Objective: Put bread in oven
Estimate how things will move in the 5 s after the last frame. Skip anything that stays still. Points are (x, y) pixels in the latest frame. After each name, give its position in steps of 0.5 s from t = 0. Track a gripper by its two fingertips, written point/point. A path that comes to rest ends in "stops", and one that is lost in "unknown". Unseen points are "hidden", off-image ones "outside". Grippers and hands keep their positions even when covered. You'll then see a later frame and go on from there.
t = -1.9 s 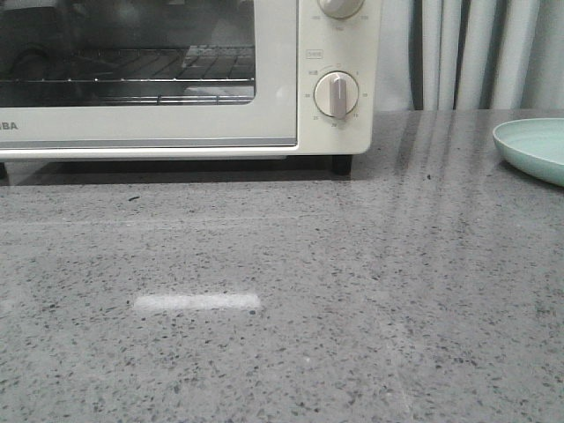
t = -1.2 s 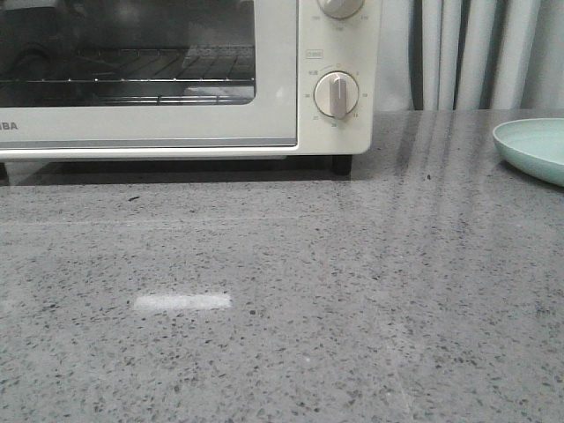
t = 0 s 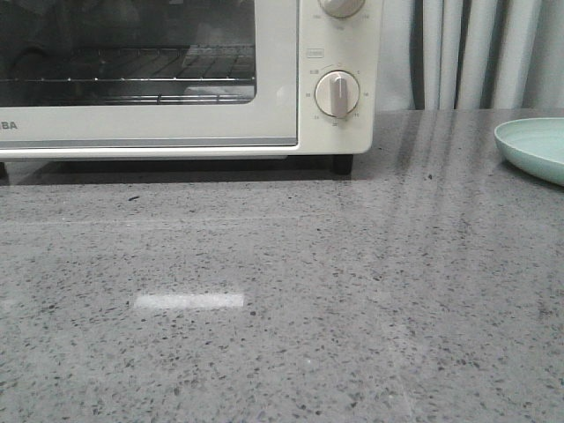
oven door with glass window: (146, 71) (146, 71) (146, 71) (146, 71) (147, 77) (148, 109) (146, 159) (144, 199) stops
wire oven rack: (141, 67) (141, 67) (141, 67) (141, 67) (142, 67) (145, 67) (144, 81) (143, 92) stops
left gripper: outside outside outside outside outside (86, 134)/(78, 102) (43, 133)/(46, 106) (9, 132)/(21, 109) outside outside outside

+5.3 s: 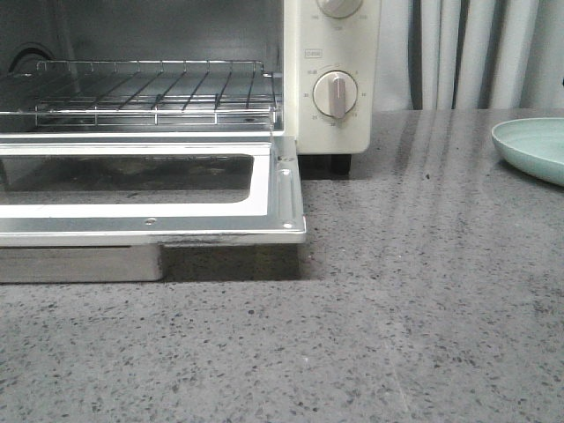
golden croissant bread: hidden hidden hidden (72, 58) (94, 60) (124, 62) (136, 63) stops
right gripper: outside outside outside (92, 81)/(116, 69) (107, 79)/(136, 68) (127, 77)/(161, 66) outside outside outside outside outside

